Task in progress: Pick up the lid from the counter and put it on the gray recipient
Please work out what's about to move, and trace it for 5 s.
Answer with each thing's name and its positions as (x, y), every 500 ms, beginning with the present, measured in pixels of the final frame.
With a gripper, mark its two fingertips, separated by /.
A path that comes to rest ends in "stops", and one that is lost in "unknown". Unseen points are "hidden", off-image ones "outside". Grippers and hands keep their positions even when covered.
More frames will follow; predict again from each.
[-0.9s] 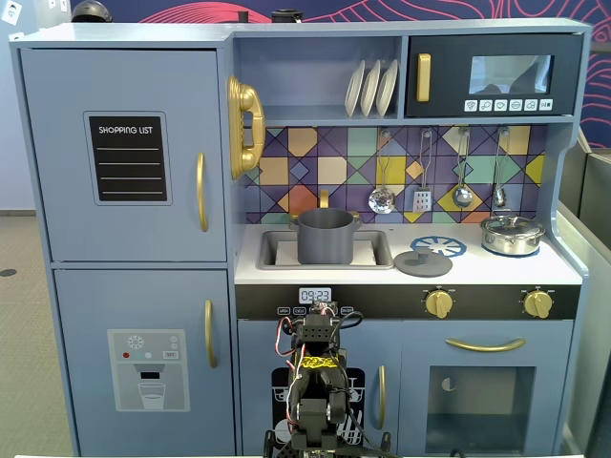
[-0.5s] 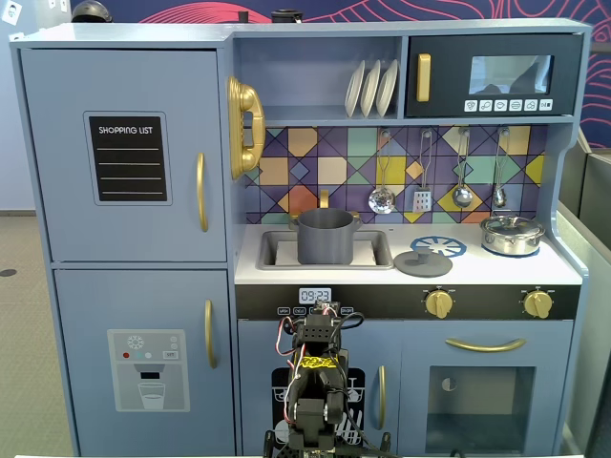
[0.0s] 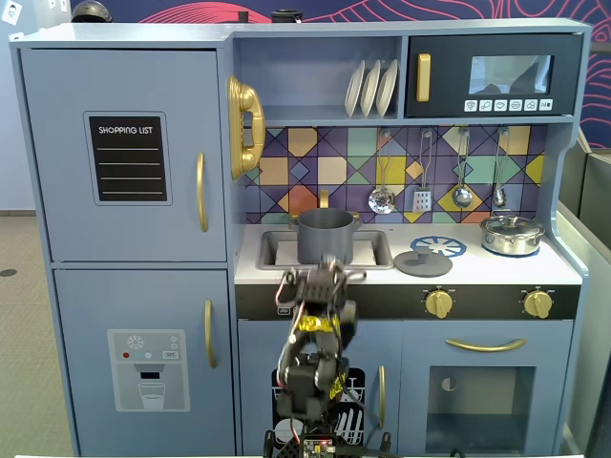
gray pot lid: (423, 262) (423, 262) (423, 262) (423, 262) (423, 262) (419, 248) (413, 230) (408, 212) (350, 204) (326, 206) (326, 213)
black robot gripper: (334, 321)/(347, 322) (368, 266)/(388, 269) (395, 257)/(418, 261) (408, 256)/(432, 264) (415, 254)/(437, 264) (412, 240)/(431, 247) (408, 222)/(422, 227) (403, 204)/(413, 207) (346, 197)/(356, 198) (320, 199)/(331, 199) (319, 206)/(331, 206)

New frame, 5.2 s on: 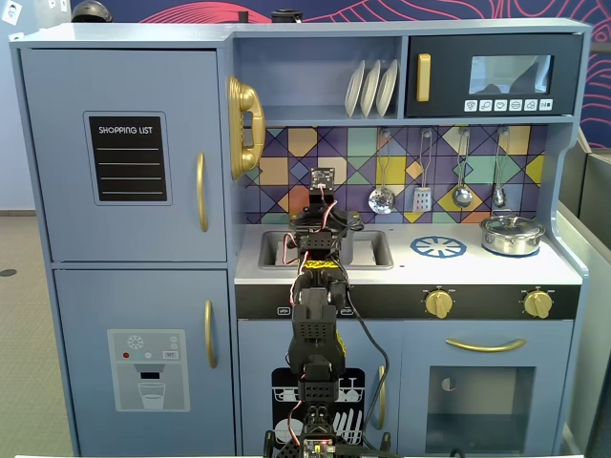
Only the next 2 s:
black robot gripper: (320, 208)/(331, 208) (315, 211)/(338, 211) (307, 223)/(329, 223) (310, 290)/(325, 290) (321, 349)/(327, 349)

